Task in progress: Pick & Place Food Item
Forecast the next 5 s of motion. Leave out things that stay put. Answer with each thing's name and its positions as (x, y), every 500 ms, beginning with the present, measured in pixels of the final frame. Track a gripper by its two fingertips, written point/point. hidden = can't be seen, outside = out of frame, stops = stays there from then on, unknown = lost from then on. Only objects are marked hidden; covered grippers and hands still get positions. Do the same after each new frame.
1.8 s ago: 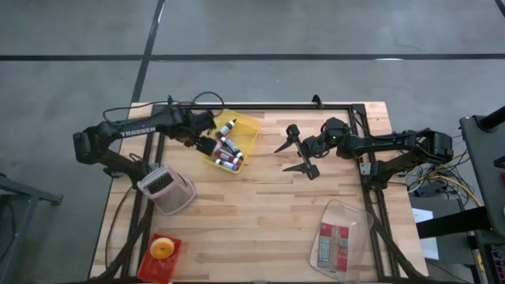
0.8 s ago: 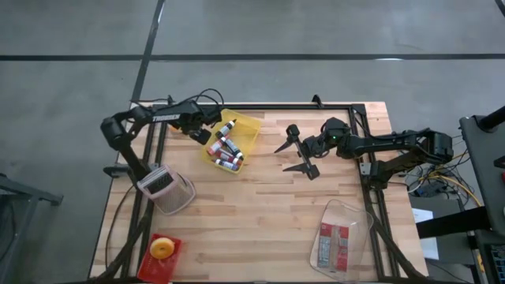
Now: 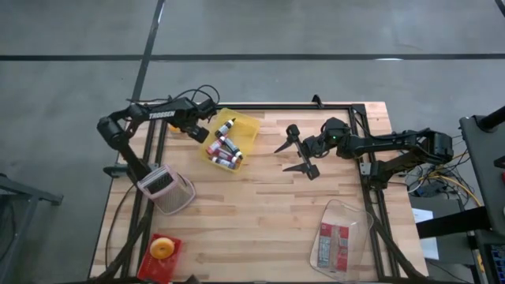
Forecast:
orange glazed donut: (175, 126) (175, 126) (175, 126) (175, 126) (175, 126) (175, 126) (175, 126) (175, 126) (174, 124) hidden (212, 131)
robot's left gripper: (179, 125)/(187, 131) (175, 123)/(184, 128) (178, 125)/(186, 130) (178, 124)/(186, 130) (179, 126)/(187, 131) (178, 126)/(181, 128) (179, 127)/(180, 128) (179, 128)/(179, 128) (178, 124)/(178, 124) (188, 119)/(189, 119) (212, 135)/(213, 136)

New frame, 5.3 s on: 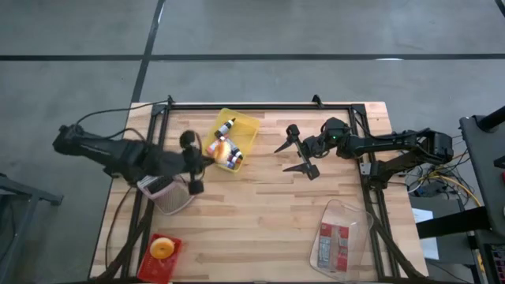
orange glazed donut: (223, 152) (217, 188) (203, 214) (193, 233) (181, 244) (172, 252) (163, 257) (163, 257) (163, 258) stops
robot's left gripper: (217, 159)/(217, 159) (210, 194)/(210, 194) (194, 219)/(194, 219) (187, 239)/(187, 240) (173, 255)/(172, 256) (159, 262)/(158, 264) (151, 265)/(151, 266) (158, 258)/(158, 260) (155, 261)/(155, 262) (155, 261)/(153, 264) (156, 258)/(154, 267)

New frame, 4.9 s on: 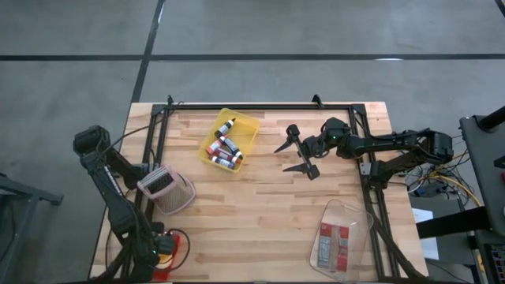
robot's left gripper: (156, 258)/(154, 266) (156, 261)/(153, 271) (171, 256)/(168, 266) (185, 252)/(183, 262) (211, 224)/(208, 235) (229, 193)/(227, 203) (231, 189)/(230, 199) (237, 166)/(238, 176) (235, 155)/(236, 166) (231, 149)/(229, 159) (231, 129)/(230, 139)

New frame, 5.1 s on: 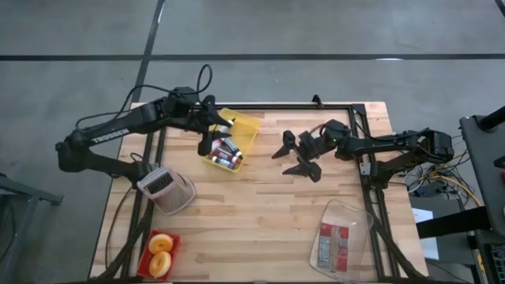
robot's left gripper: (232, 126)/(231, 136) (229, 127)/(229, 136) (225, 132)/(224, 141) (225, 139)/(224, 148) (226, 143)/(226, 152) (233, 137)/(233, 145) stops
robot's right gripper: (283, 172)/(273, 158) (268, 149)/(269, 144) (290, 137)/(300, 135) (331, 131)/(345, 132) (339, 141)/(353, 142) (350, 149)/(363, 151) (355, 152)/(368, 155) (353, 157)/(364, 161) (354, 143)/(364, 148) (353, 146)/(363, 151) (356, 149)/(366, 155)

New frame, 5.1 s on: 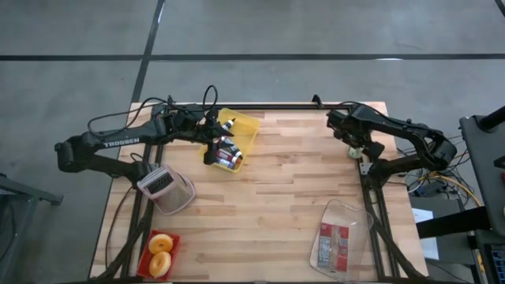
pale green frosted donut: (357, 148) (357, 148) (357, 148) (357, 148) (357, 148) (356, 148) (342, 139) (316, 129) (292, 125) (285, 128) (277, 130)
robot's right gripper: (355, 147)/(365, 152) (353, 144)/(363, 150) (356, 148)/(366, 153) (357, 150)/(364, 153) (359, 151)/(362, 152) (357, 151)/(360, 153) (347, 141)/(350, 142) (322, 129)/(325, 129) (286, 128)/(289, 128) (287, 128)/(290, 127) (278, 134)/(281, 132)

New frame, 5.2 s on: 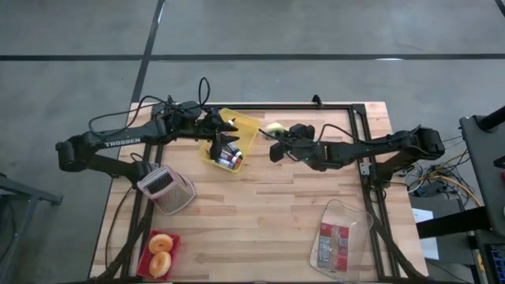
robot's left gripper: (238, 130)/(239, 139) (251, 134)/(252, 142) (260, 133)/(261, 141) (266, 132)/(267, 140) (265, 130)/(266, 138) (260, 128)/(262, 136) (262, 129)/(263, 137) (265, 128)/(266, 136) (266, 128)/(267, 136) stops

